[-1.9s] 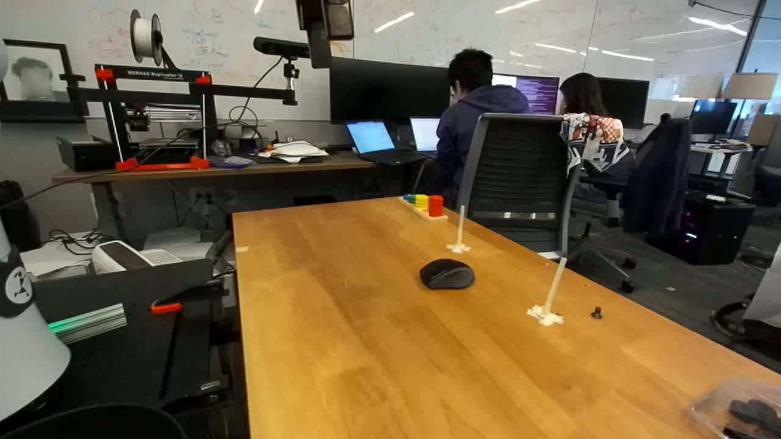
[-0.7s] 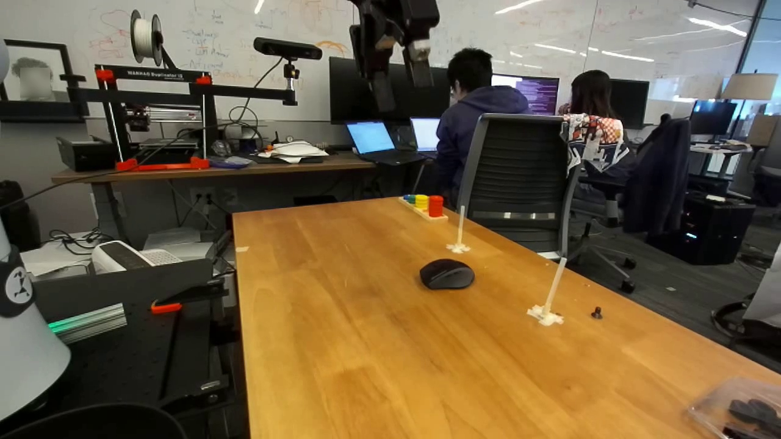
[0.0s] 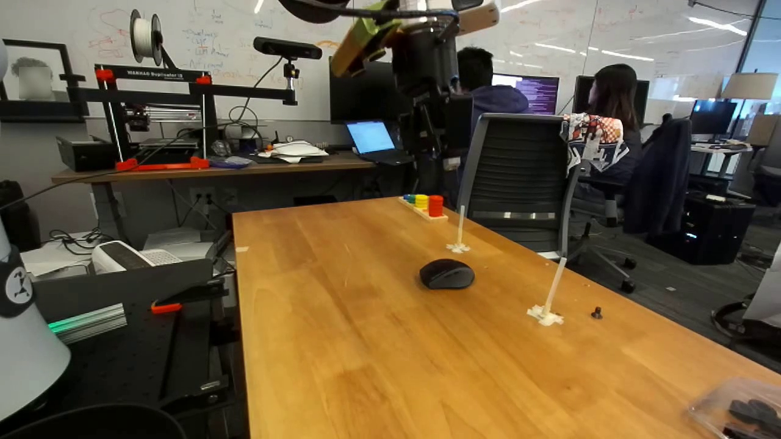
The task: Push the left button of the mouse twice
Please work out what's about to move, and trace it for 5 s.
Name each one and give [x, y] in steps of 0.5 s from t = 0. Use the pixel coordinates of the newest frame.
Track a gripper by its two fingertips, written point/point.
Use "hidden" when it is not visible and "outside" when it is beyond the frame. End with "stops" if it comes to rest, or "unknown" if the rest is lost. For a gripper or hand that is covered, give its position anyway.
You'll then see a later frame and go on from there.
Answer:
gripper: [451, 190]/[428, 188] [448, 222]/[446, 222] [445, 240]/[445, 240] [446, 258]/[445, 258] [445, 265]/[445, 265] [445, 269]/[444, 269] [446, 270]/[446, 270] [448, 267]/[447, 267] [457, 232]/[456, 232] [439, 198]/[439, 198] [468, 158]/[468, 158]

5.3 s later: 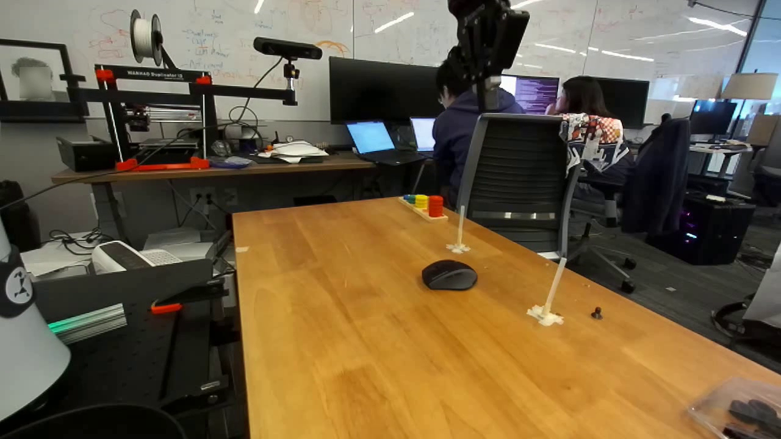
gripper: [492, 112]/[491, 113] [502, 78]/[501, 79] [472, 132]/[471, 132] [461, 184]/[461, 184] [450, 219]/[450, 218] [445, 242]/[445, 242] [450, 257]/[450, 257] [446, 259]/[446, 259] stops

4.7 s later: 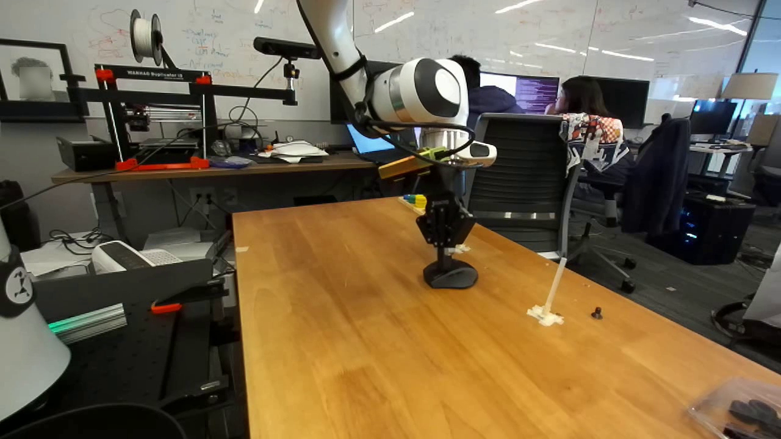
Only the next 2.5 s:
gripper: [446, 270]/[446, 270] [453, 246]/[453, 246] [460, 193]/[460, 193] [436, 159]/[435, 159] [411, 141]/[411, 141] [407, 137]/[407, 137]

